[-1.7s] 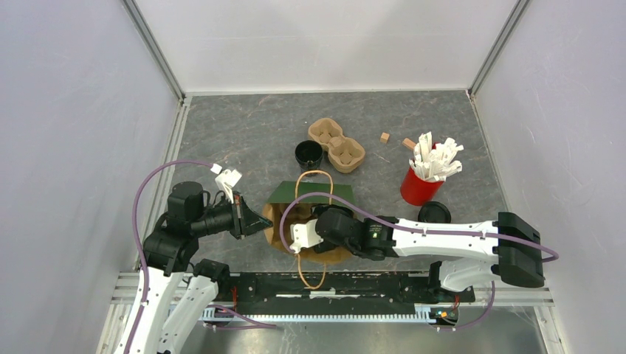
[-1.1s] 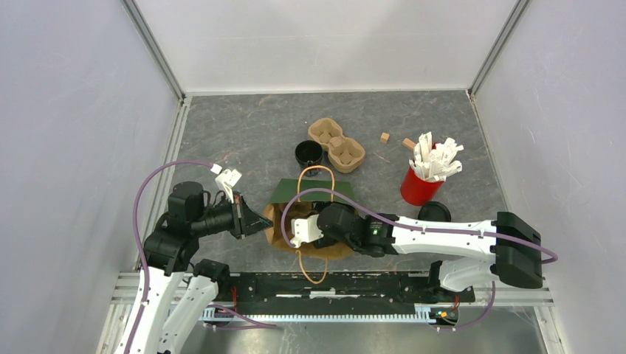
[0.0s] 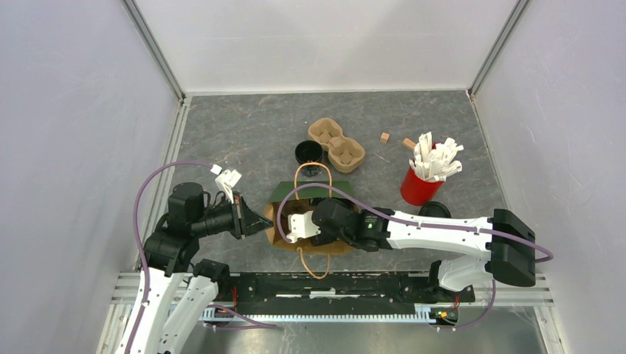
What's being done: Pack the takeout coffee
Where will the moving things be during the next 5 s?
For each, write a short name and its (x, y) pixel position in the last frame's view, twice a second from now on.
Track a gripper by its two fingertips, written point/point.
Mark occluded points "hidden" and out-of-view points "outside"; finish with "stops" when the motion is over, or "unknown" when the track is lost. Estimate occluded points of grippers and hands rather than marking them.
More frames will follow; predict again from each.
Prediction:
robot's right gripper: (331, 220)/(330, 196) (331, 220)/(329, 194) (330, 221)/(328, 193) (331, 223)/(329, 195) (330, 220)/(328, 197) (327, 212)/(326, 204) (328, 209)/(328, 207) (330, 205)/(330, 203) (330, 203)/(330, 202) (326, 201)/(326, 200) (324, 188)/(324, 186)

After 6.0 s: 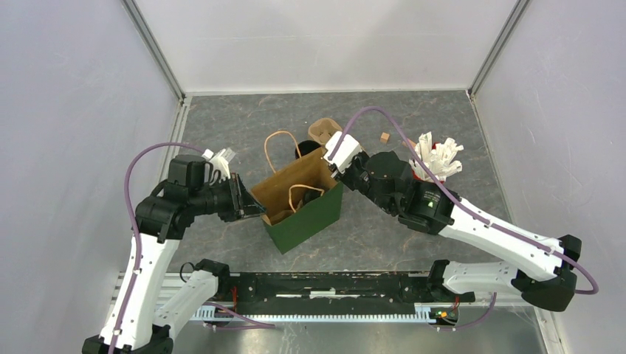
white wrapped straw: (427, 164) (427, 164) hidden hidden hidden hidden (431, 156) (437, 133) (383, 138) (335, 168) hidden
robot's left gripper: (264, 211)/(267, 210) (244, 194)/(267, 188) (231, 183)/(256, 180) (231, 183)/(256, 180) (231, 183)/(256, 180) (231, 184)/(257, 181) (232, 184)/(257, 181) (232, 184)/(257, 181) (231, 182)/(256, 180) (229, 183)/(255, 180) (225, 187)/(251, 184)
robot's right gripper: (333, 158)/(338, 152) (353, 142)/(363, 136) (402, 149)/(412, 146) (423, 151)/(432, 149) (429, 157)/(437, 156) (432, 159)/(435, 158) (444, 142)/(447, 142) (472, 109)/(474, 108) (413, 115)/(415, 114) (364, 141)/(366, 140) (325, 150)/(335, 145)

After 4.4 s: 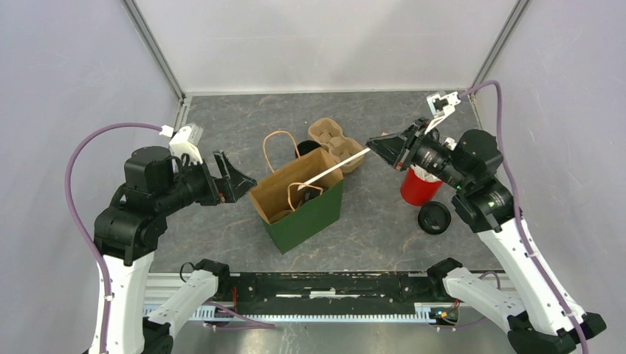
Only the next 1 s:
robot's left gripper: (230, 183)/(255, 180) (226, 186)/(252, 183) (217, 173)/(244, 172)
robot's right gripper: (368, 140)/(369, 140) (324, 153)/(332, 149) (351, 120)/(381, 106)

